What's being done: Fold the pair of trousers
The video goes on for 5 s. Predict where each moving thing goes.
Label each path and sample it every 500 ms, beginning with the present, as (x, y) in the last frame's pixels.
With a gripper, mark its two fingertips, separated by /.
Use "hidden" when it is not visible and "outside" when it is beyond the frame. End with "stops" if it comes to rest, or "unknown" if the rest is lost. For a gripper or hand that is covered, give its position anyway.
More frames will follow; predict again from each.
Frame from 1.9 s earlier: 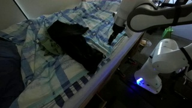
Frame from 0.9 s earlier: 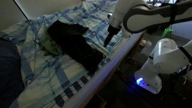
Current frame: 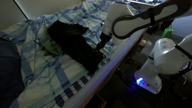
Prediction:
gripper: (102, 48)/(97, 53) (102, 50)/(96, 55) (102, 51)/(97, 55) (101, 52)/(97, 56) (100, 54)/(96, 57) (99, 56)/(95, 59) (98, 58)/(95, 61) (96, 59)/(95, 60) (95, 54)/(94, 55) (92, 48)/(91, 49) (92, 48)/(91, 49)

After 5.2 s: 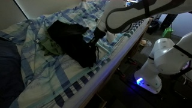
black trousers: (73, 43) (70, 41) (68, 38) (67, 35) (67, 34) (66, 34) (66, 33) stops
gripper: (90, 48)/(89, 49) (81, 44)/(79, 44) (74, 36)/(72, 36) (68, 26)/(66, 25) (65, 22)/(63, 21) (65, 24)/(63, 23) (62, 19)/(60, 18) (62, 18)/(60, 16) (63, 21)/(61, 20) (65, 19)/(58, 15) (70, 17)/(61, 11)

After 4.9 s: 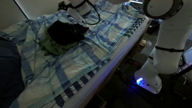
gripper: (68, 16)/(59, 10) (76, 22)/(67, 16) (82, 33)/(74, 27) (82, 35)/(75, 27) (83, 37)/(77, 29) (80, 37)/(75, 29) (79, 41)/(74, 34) (78, 41)/(73, 34) (76, 38)/(73, 35) (75, 34)/(74, 33) (79, 32)/(78, 31)

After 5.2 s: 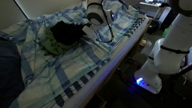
black trousers: (68, 33) (72, 35) (76, 37) (78, 39) (78, 39) (79, 40) (81, 41) (84, 43) (86, 43) (88, 44) (88, 44)
gripper: (81, 33)/(80, 32) (86, 35)/(85, 35) (91, 38)/(90, 37) (94, 38)/(93, 37) (94, 38)/(93, 37) (95, 39)/(94, 38) (99, 42)/(98, 42) (103, 44)/(102, 43) (107, 44)/(105, 43) (109, 45)/(106, 43) (112, 45)/(105, 40)

